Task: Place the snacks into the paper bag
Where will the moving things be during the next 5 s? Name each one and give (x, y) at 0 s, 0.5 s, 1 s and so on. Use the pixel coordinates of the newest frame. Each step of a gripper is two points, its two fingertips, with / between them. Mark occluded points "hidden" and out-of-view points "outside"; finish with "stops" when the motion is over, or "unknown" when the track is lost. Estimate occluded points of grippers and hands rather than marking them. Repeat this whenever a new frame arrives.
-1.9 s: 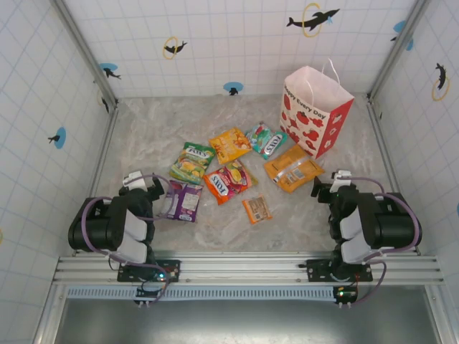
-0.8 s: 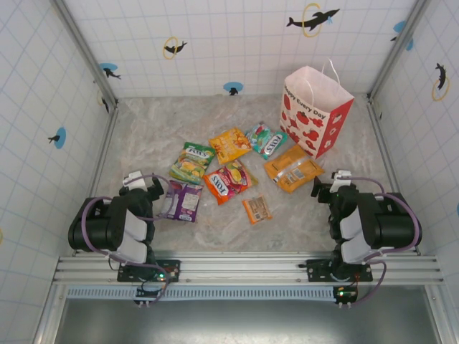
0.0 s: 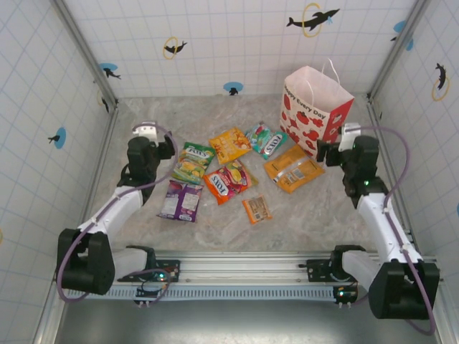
red and white paper bag: (314, 111) (314, 111) (314, 111) (315, 112) (324, 119) (338, 140) (330, 143) (322, 137) (325, 138) (332, 141) (333, 141)
large orange pouch with silver stripe: (293, 168) (293, 168) (293, 168) (293, 168) (293, 169) (291, 174) (282, 176) (276, 173) stops
robot's left gripper: (150, 135)/(170, 133) (187, 138)/(202, 143) (191, 144)/(206, 149) (192, 146)/(206, 152) (193, 146)/(207, 152) (196, 147)/(210, 153) stops
robot's right gripper: (318, 141)/(345, 139) (316, 108)/(345, 100) (298, 110)/(319, 98) (300, 110)/(306, 106) (314, 112)/(314, 112) (316, 134)/(316, 134) (308, 140)/(308, 140) (305, 136)/(305, 136) (311, 136)/(311, 136) (318, 136)/(318, 136) (310, 133)/(325, 134)

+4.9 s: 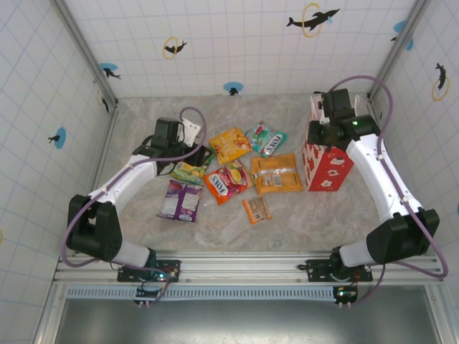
red-orange Fox's candy packet: (229, 181) (229, 181) (229, 181) (229, 181) (229, 181) (231, 179) (233, 176) (228, 171) (218, 170) (231, 183) (234, 184)
robot's left gripper: (198, 147)/(211, 153) (199, 147)/(212, 154) (224, 164)/(234, 170) (220, 190)/(231, 192) (210, 189)/(223, 184) (210, 187)/(223, 182) (217, 181)/(217, 181) (218, 161)/(218, 161) (220, 166)/(220, 166) (227, 180)/(227, 180) (227, 183)/(227, 183)
robot's right gripper: (310, 134)/(324, 135) (310, 129)/(327, 130) (315, 142)/(331, 143) (287, 190)/(298, 191) (271, 199)/(282, 199) (269, 196)/(279, 196) (270, 195)/(280, 195) (272, 192)/(283, 189) (264, 188)/(277, 180) (248, 188)/(258, 173) (238, 200)/(242, 186)

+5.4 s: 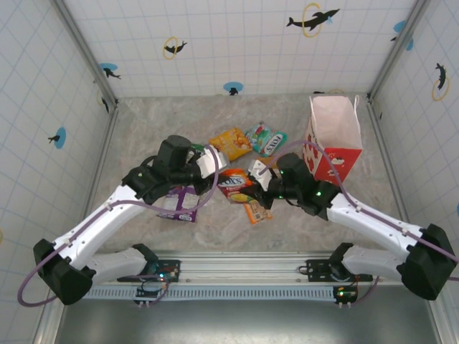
red-orange Fox's candy packet: (236, 185) (260, 148) (304, 92) (351, 65) hidden hidden hidden hidden hidden hidden hidden
robot's left gripper: (224, 167)/(228, 178) (200, 148)/(223, 162) (196, 148)/(221, 156) (202, 150)/(225, 157) (205, 151)/(227, 158) (209, 153)/(229, 160) (220, 163)/(238, 166) (237, 177)/(250, 174) (252, 179)/(263, 176) (262, 178)/(270, 174) (267, 176)/(267, 176)
robot's right gripper: (240, 191)/(241, 187) (261, 158)/(265, 156) (303, 97)/(308, 96) (347, 80)/(352, 80) (332, 111)/(336, 111) (328, 111)/(341, 111) (326, 130)/(339, 130) (308, 174)/(316, 176) (301, 181)/(308, 183) stops

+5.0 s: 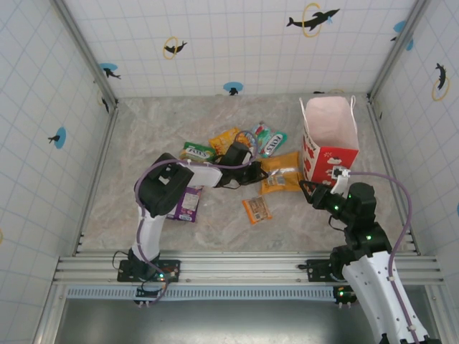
large orange pouch with silver stripe: (281, 173) (271, 158) (259, 168) (249, 179) (244, 189) (245, 189) (250, 180) (267, 145) (299, 91) (338, 75) (337, 114)
robot's left gripper: (267, 177)/(267, 176) (259, 158)/(260, 159) (244, 163)/(245, 163) (232, 183)/(232, 183) (231, 188)/(231, 188) (231, 188)/(231, 189) (223, 166)/(231, 186) (194, 152)/(218, 163) (199, 156)/(222, 162) stops
robot's right gripper: (300, 182)/(307, 184) (300, 180)/(308, 180) (288, 176)/(297, 172) (263, 185)/(272, 171) (251, 199)/(258, 182) (249, 199)/(250, 193) (255, 186)/(255, 186) (273, 156)/(273, 156) (298, 100)/(298, 100) (337, 92)/(339, 92) (340, 112)/(342, 113)

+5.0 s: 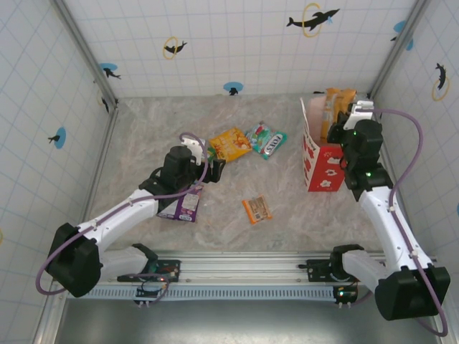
large orange pouch with silver stripe: (337, 117) (328, 132) (323, 144) stops
purple snack packet: (181, 201) (181, 201) (181, 201) (181, 201) (181, 201) (194, 202) (207, 203) stops
robot's left gripper: (201, 156)/(224, 162) (203, 156)/(225, 162) (207, 158)/(228, 163) (190, 168)/(211, 165) (162, 198)/(182, 186) (179, 204)/(196, 194) (187, 197)/(203, 189) (184, 205)/(198, 199) (189, 205)/(201, 200) (195, 205)/(203, 200) (199, 206)/(202, 204)
robot's right gripper: (339, 113)/(342, 113) (333, 114)/(344, 115) (321, 123)/(333, 123) (263, 162)/(274, 158) (224, 195)/(234, 192) (222, 196)/(232, 195) (226, 202)/(236, 202) (224, 205)/(233, 207) (220, 204)/(228, 207) (218, 206)/(222, 207) (215, 205)/(221, 207)

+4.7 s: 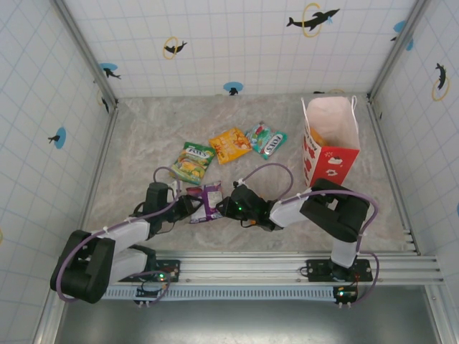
purple snack packet: (206, 203) (206, 201) (213, 193) (218, 192) (223, 191) (228, 190) (231, 191) (242, 183) (251, 152) (282, 113) (299, 101)
robot's left gripper: (196, 206)/(203, 202) (200, 202)/(202, 202) (206, 192)/(208, 192) (216, 186)/(217, 187) (218, 187)/(219, 188) (220, 186)/(221, 187) (219, 184)/(222, 187) (208, 170)/(221, 175) (204, 158)/(221, 161) (206, 155)/(223, 155) (220, 150)/(237, 150)
robot's right gripper: (217, 206)/(221, 207) (214, 202)/(222, 204) (229, 196)/(237, 194) (237, 198)/(246, 194) (239, 194)/(247, 191) (238, 196)/(244, 194) (240, 194)/(240, 194) (246, 187)/(247, 187) (255, 158)/(256, 157) (284, 119)/(286, 118) (327, 97)/(329, 96)

